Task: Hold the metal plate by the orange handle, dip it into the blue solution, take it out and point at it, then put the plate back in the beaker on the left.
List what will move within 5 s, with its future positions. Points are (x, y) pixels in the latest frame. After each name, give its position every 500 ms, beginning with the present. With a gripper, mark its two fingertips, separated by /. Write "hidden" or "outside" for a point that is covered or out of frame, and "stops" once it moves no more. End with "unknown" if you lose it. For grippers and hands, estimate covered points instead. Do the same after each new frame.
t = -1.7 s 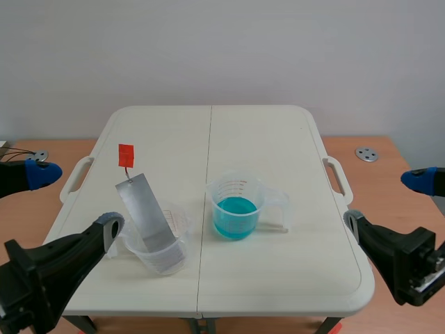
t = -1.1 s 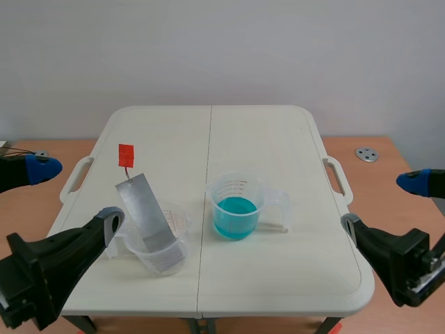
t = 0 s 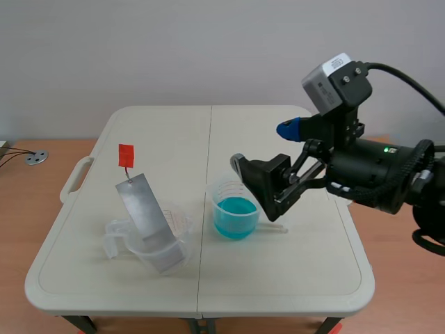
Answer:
metal plate with orange handle: (147, 214) (147, 214) (147, 214) (147, 214) (147, 214) (147, 214) (146, 213) (146, 212) (144, 210) (143, 196) (147, 179)
robot's right gripper: (240, 159)/(281, 133) (190, 157)/(226, 135) (156, 157)/(190, 137) (123, 157)/(159, 140) (98, 161)/(134, 143) (106, 158)/(127, 147) (116, 151)/(116, 150) (116, 151)/(116, 150) (113, 156)/(114, 155) (121, 145)/(122, 145) (111, 124)/(112, 123)

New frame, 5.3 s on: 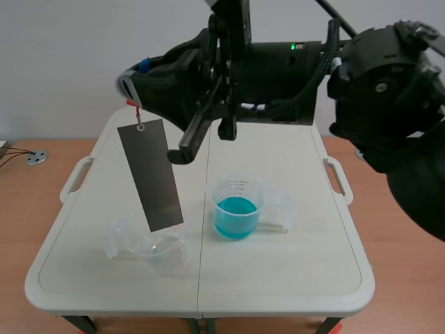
metal plate with orange handle: (149, 169) (199, 117) (222, 95) (232, 102) (238, 99) (238, 99) (238, 99) (237, 101) (240, 114) (244, 129) (245, 160)
robot's left gripper: outside outside outside outside (123, 161)/(123, 161) (174, 162)/(174, 162) (187, 160)/(187, 160) (161, 154)/(161, 154) outside outside outside
robot's right gripper: (130, 81)/(131, 81) (192, 13)/(192, 12) outside (235, 3)/(236, 3) (236, 5)/(237, 5) (236, 5)/(237, 5) (236, 5)/(237, 5) (236, 6)/(237, 5) (242, 21)/(243, 21) (248, 54)/(249, 54) (243, 94)/(244, 94)

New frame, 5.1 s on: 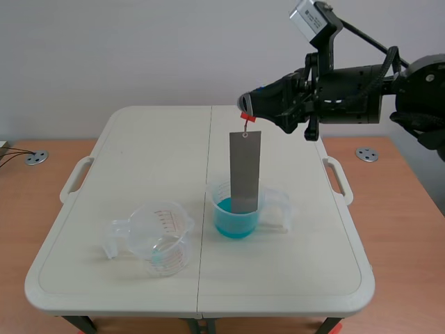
metal plate with orange handle: (245, 166) (239, 181) (240, 181) (240, 181) (240, 181) (242, 170) (231, 146) (234, 119) (233, 102) stops
robot's left gripper: outside outside outside outside outside outside outside outside outside (91, 165)/(91, 165) (156, 162)/(156, 162)
robot's right gripper: (246, 103)/(246, 102) (237, 127)/(238, 127) (237, 128)/(238, 128) (238, 129)/(238, 129) (238, 129)/(238, 129) (243, 110)/(244, 110) (235, 71)/(236, 71) (238, 33)/(239, 33) (235, 11)/(236, 11) stops

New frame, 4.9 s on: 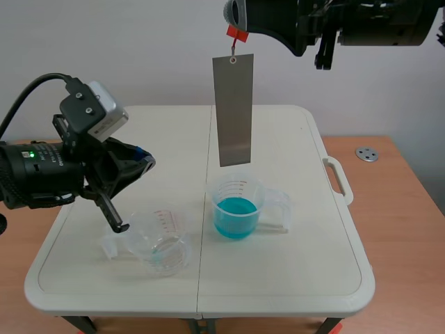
metal plate with orange handle: (234, 102) (233, 103) (233, 104) (228, 101) (195, 109) (156, 119) (131, 133) (133, 159) (137, 171) (138, 190) (142, 211)
robot's left gripper: (149, 163)/(149, 163) (163, 172)/(163, 172) (165, 165)/(165, 165) (127, 155)/(127, 155) outside outside outside outside outside outside outside
robot's right gripper: (235, 11)/(236, 11) (235, 11)/(236, 11) (235, 11)/(236, 11) (231, 9)/(232, 9) (203, 4)/(203, 4) (140, 4)/(141, 4) (105, 28)/(107, 28) (108, 70)/(110, 70) (108, 91)/(109, 90) (111, 116)/(112, 116) (126, 154)/(127, 154)

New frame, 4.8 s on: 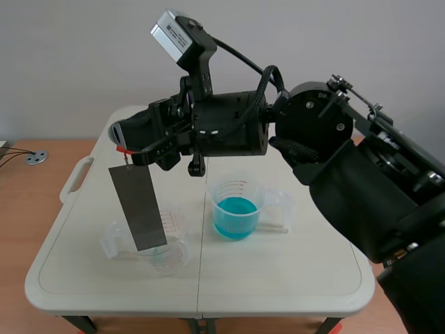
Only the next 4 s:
metal plate with orange handle: (138, 201) (147, 226) (149, 219) (151, 215) stops
robot's left gripper: outside outside outside outside outside outside outside/(32, 185) outside/(73, 167) outside/(72, 175)
robot's right gripper: (119, 132)/(120, 131) (128, 168)/(129, 168) (126, 170)/(136, 168) (138, 151)/(184, 146) (178, 142)/(220, 132) (255, 135)/(296, 114) (297, 177)/(344, 147) (292, 214)/(347, 172) (293, 218)/(348, 177)

